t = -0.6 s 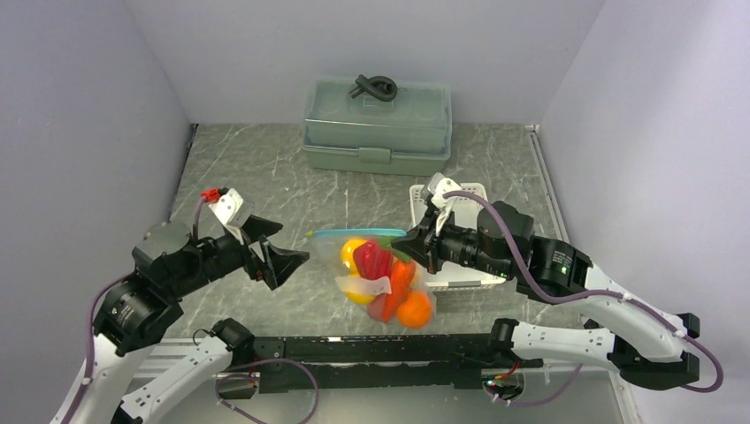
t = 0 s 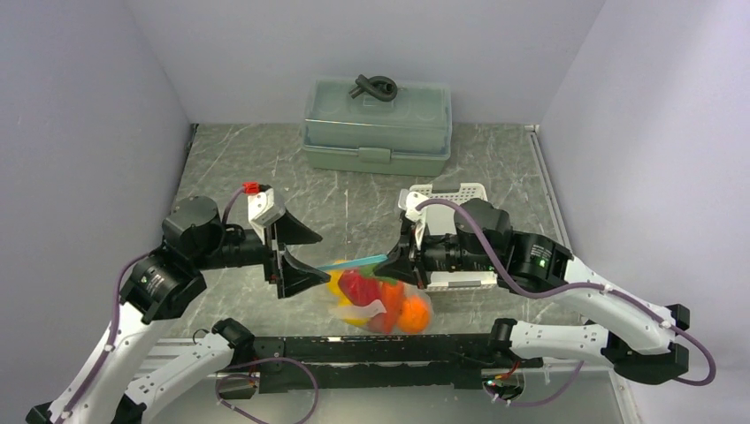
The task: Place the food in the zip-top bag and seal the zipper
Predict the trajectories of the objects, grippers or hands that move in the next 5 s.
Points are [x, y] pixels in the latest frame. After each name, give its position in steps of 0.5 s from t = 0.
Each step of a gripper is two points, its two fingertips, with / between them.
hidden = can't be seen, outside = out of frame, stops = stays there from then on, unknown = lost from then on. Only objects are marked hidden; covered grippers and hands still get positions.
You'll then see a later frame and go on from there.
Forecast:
clear zip-top bag of toy food with blue zipper: [373, 294] [360, 299] [347, 303] [345, 298] [333, 279] [312, 248] [299, 226] [299, 222] [309, 231] [323, 248] [335, 262]
robot's left gripper: [322, 239]/[331, 275] [333, 254]/[333, 290] [336, 262]/[334, 295] [334, 276]/[334, 282] [333, 269]/[333, 269] [315, 230]/[315, 230] [298, 198]/[298, 198] [299, 184]/[299, 184] [341, 216]/[341, 216] [353, 250]/[354, 250] [354, 253]/[373, 267]
robot's right gripper: [375, 270]/[375, 269] [357, 278]/[357, 277] [349, 274]/[349, 273] [348, 274]/[348, 273] [354, 263]/[354, 262] [384, 241]/[395, 229] [397, 252]/[408, 242] [400, 256]/[411, 246] [408, 258]/[420, 247] [414, 257]/[432, 243] [426, 255]/[453, 241]

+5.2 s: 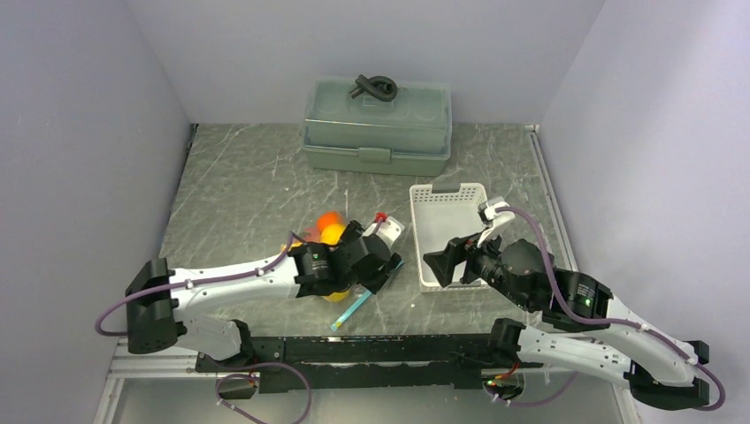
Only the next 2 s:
robot's left gripper: [354, 250]/[381, 272] [349, 236]/[381, 259] [300, 214]/[336, 226] [267, 216]/[304, 224] [259, 217]/[295, 226]
robot's right gripper: [425, 254]/[454, 240] [418, 249]/[453, 235] [430, 220]/[467, 214] [448, 214]/[483, 211] [456, 219]/[490, 213]

